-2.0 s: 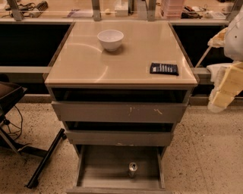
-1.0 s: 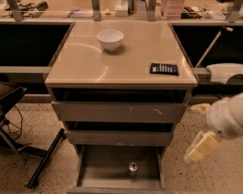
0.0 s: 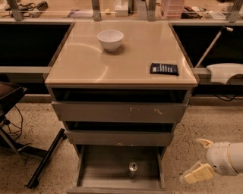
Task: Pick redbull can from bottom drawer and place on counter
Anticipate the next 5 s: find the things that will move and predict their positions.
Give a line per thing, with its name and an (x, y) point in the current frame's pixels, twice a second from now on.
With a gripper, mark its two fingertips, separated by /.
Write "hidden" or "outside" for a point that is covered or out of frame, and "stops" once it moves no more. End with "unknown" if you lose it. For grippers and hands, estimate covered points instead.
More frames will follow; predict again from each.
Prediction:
yellow-fingered robot gripper: (182, 180)/(197, 140) (174, 188)/(189, 148) (156, 192)/(169, 166) (144, 192)/(155, 174) (138, 192)/(151, 174) (134, 189)/(150, 163) (130, 183)/(149, 155) (128, 183)/(148, 154) (122, 184)/(144, 155) (117, 185)/(140, 156) (119, 181)/(142, 156)

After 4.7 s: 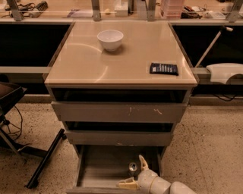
yellow-fingered robot gripper: (117, 185)/(140, 156) (120, 180)/(143, 156) (124, 176)/(147, 156) (120, 177)/(144, 156) (112, 178)/(134, 157) (113, 177)/(135, 156) (116, 173)/(139, 155) (116, 174)/(139, 156) (115, 177)/(137, 160) (117, 175)/(136, 160) (120, 171)/(130, 163)

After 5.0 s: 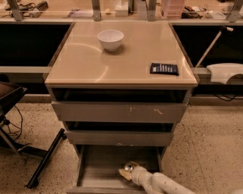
silver Red Bull can: (128, 170) (130, 169) (137, 167) (157, 160) (170, 158) (177, 152) (187, 129) (201, 94) (203, 75) (201, 69) (197, 50)
yellow-fingered robot gripper: (120, 171)/(130, 163) (123, 169)/(131, 162) (131, 164)/(137, 158) (152, 156)/(158, 150) (165, 154)/(172, 149) (171, 147)/(178, 142) (179, 125)/(187, 119) (190, 88)/(202, 80) (190, 69)/(205, 58) (189, 62)/(204, 52) (186, 41)/(201, 32)

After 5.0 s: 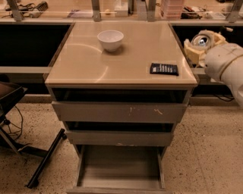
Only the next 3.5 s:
silver Red Bull can: (197, 50) (183, 44) (152, 52) (124, 51) (122, 51) (122, 51) (120, 52) (140, 67)
yellow-fingered robot gripper: (186, 41)/(201, 32) (174, 36)/(187, 28) (144, 43)/(156, 36) (116, 44)/(128, 37) (114, 44)/(126, 36) (114, 45)/(127, 37) (110, 49)/(127, 38) (107, 55)/(134, 36)

